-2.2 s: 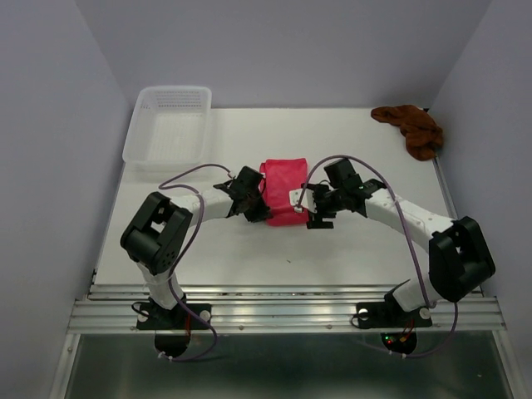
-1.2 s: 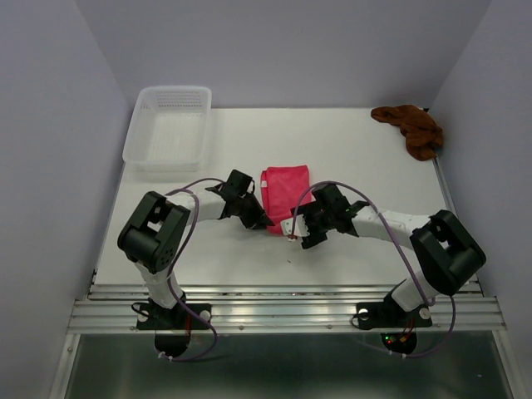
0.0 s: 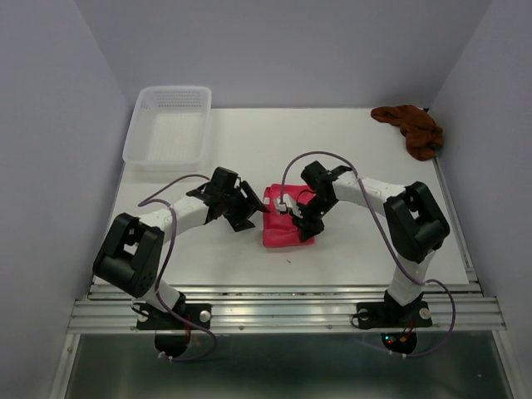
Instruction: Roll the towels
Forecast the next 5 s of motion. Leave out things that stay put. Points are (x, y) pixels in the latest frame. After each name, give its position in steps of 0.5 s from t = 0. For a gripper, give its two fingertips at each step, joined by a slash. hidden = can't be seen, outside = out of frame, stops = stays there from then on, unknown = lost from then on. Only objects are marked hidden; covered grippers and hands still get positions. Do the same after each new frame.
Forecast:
robot's left gripper: (254, 225)/(269, 211) (253, 226)/(273, 214) (259, 228)/(277, 220) (262, 227)/(278, 220) (266, 229)/(278, 225) (274, 220)/(276, 219) (272, 218)/(274, 217) (273, 221)/(274, 221) (265, 232)/(267, 231) (262, 234)/(264, 234) (261, 234)/(263, 233)
robot's right gripper: (299, 241)/(299, 239) (300, 239)/(300, 238) (298, 239)/(298, 238) (298, 238)/(298, 238) (298, 238)/(298, 238) (299, 238)/(299, 234) (308, 211)/(306, 187) (286, 174)/(301, 150) (274, 232)/(290, 206) (275, 257)/(286, 230) (282, 253)/(287, 241)

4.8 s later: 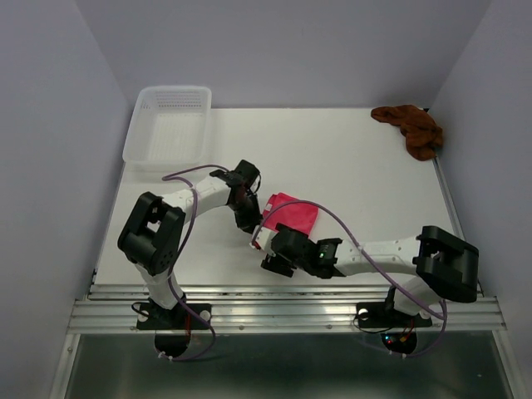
robot's left gripper: (261, 235)/(263, 235) (249, 235)/(268, 227) (240, 223)/(262, 210) (253, 225)/(274, 214) (254, 229)/(275, 217) (264, 220)/(272, 216) (261, 219)/(266, 218) (261, 227)/(265, 225) (260, 227)/(265, 224) (247, 223)/(269, 210) (251, 213)/(273, 201)
robot's right gripper: (278, 260)/(288, 237) (283, 248)/(285, 246) (282, 241)/(284, 239) (281, 237)/(282, 237) (286, 233)/(287, 233) (283, 232)/(293, 229) (271, 239)/(285, 223) (272, 251)/(284, 232) (278, 246)/(283, 239) (280, 237)/(282, 235) (287, 226)/(289, 225)

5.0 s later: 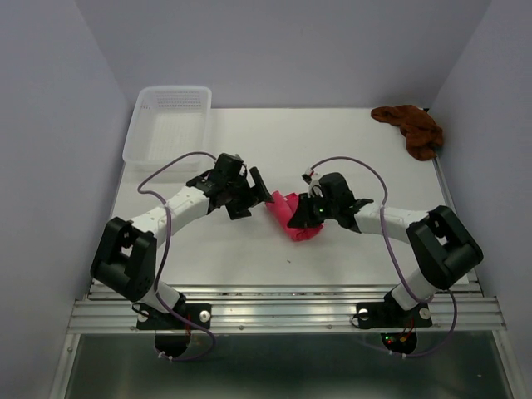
pink towel: (295, 217) (298, 217) (300, 217) (297, 219) (294, 222) (291, 225) (294, 221) (303, 214) stops
robot's left gripper: (252, 213)/(273, 201) (267, 216)/(289, 205) (280, 212)/(290, 208) (280, 210)/(287, 207) (276, 217)/(283, 215) (270, 222)/(285, 216) (267, 217)/(290, 207) (272, 214)/(296, 205) (284, 212)/(306, 203) (295, 215)/(314, 207) (295, 219)/(312, 212)
robot's right gripper: (287, 226)/(289, 225) (293, 225)/(294, 225) (295, 224)/(299, 225) (295, 221)/(309, 217) (285, 236)/(300, 223) (294, 235)/(298, 231) (299, 227)/(302, 226) (306, 223)/(309, 223) (314, 223)/(316, 224) stops

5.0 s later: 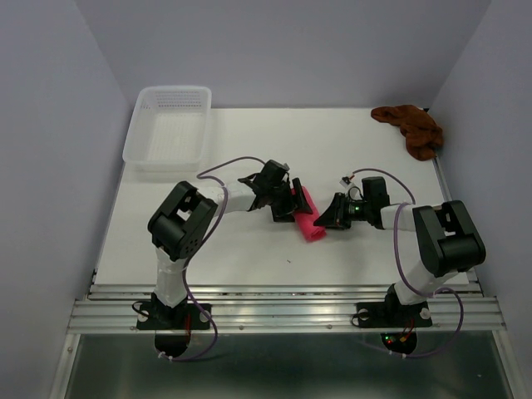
pink towel: (307, 214) (309, 214) (295, 186) (251, 119) (196, 77) (183, 85) (184, 93) (183, 101) (181, 106) (180, 111) (180, 117)
robot's left gripper: (295, 219)/(312, 212) (303, 215)/(309, 212) (291, 192)/(297, 190) (246, 118)/(251, 114) (195, 81)/(199, 76) (180, 91)/(183, 86) (183, 99)/(186, 95) (182, 106)/(185, 101) (179, 111)/(182, 106) (178, 118)/(181, 113) (176, 127)/(183, 113)
robot's right gripper: (313, 225)/(315, 226) (314, 224)/(316, 225) (319, 197)/(334, 197) (329, 175)/(350, 178) (328, 168)/(349, 172) (325, 168)/(346, 173) (321, 166)/(342, 171) (317, 166)/(338, 171) stops

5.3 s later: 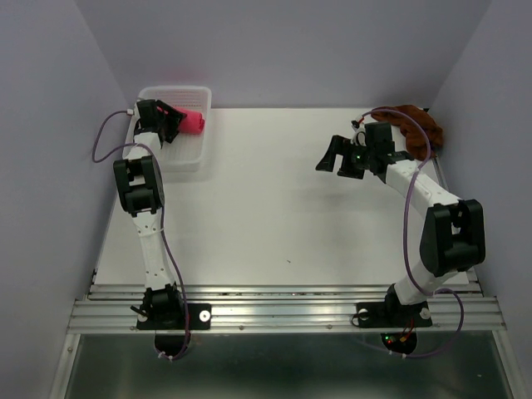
brown towel: (414, 129) (414, 129) (414, 129) (414, 129) (414, 129) (414, 129) (406, 121) (352, 122) (287, 168) (283, 208) (283, 208)
robot's left gripper: (177, 131)/(184, 115) (173, 129)/(181, 110) (174, 131)/(183, 112) (165, 117)/(177, 97) (142, 125)/(158, 102) (146, 151)/(163, 129) (148, 150)/(166, 128) (163, 152)/(181, 131) (181, 168)/(200, 149) (219, 199)/(242, 186) (214, 234)/(235, 218)
robot's right gripper: (316, 167)/(336, 173) (316, 167)/(336, 172) (316, 168)/(335, 173) (318, 162)/(339, 167) (396, 113)/(421, 127) (413, 142)/(436, 152) (417, 126)/(417, 126) (354, 53)/(354, 53) (356, 170)/(371, 177) (323, 176)/(348, 175) (258, 187)/(278, 172)

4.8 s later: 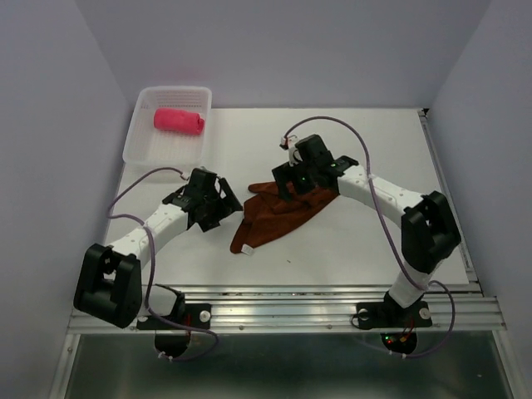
brown towel: (283, 208) (283, 208) (283, 208) (283, 208) (283, 208) (282, 209) (282, 209) (284, 208) (291, 200) (296, 185) (312, 202)
robot's left gripper: (219, 222)/(241, 208) (209, 235)/(230, 218) (209, 235)/(230, 218) (209, 239)/(230, 222) (216, 251)/(237, 235) (224, 262)/(241, 248) (228, 257)/(238, 245) (234, 246)/(234, 246) (220, 199)/(220, 199) (174, 158)/(174, 158) (170, 164)/(170, 164)
robot's right gripper: (280, 195)/(302, 183) (244, 188)/(263, 174) (252, 188)/(260, 182) (256, 179)/(256, 179) (306, 156)/(306, 156) (335, 177)/(335, 177) (336, 178)/(336, 178) (338, 176)/(338, 176) (358, 156)/(358, 156) (413, 138)/(413, 138) (461, 164)/(461, 164)

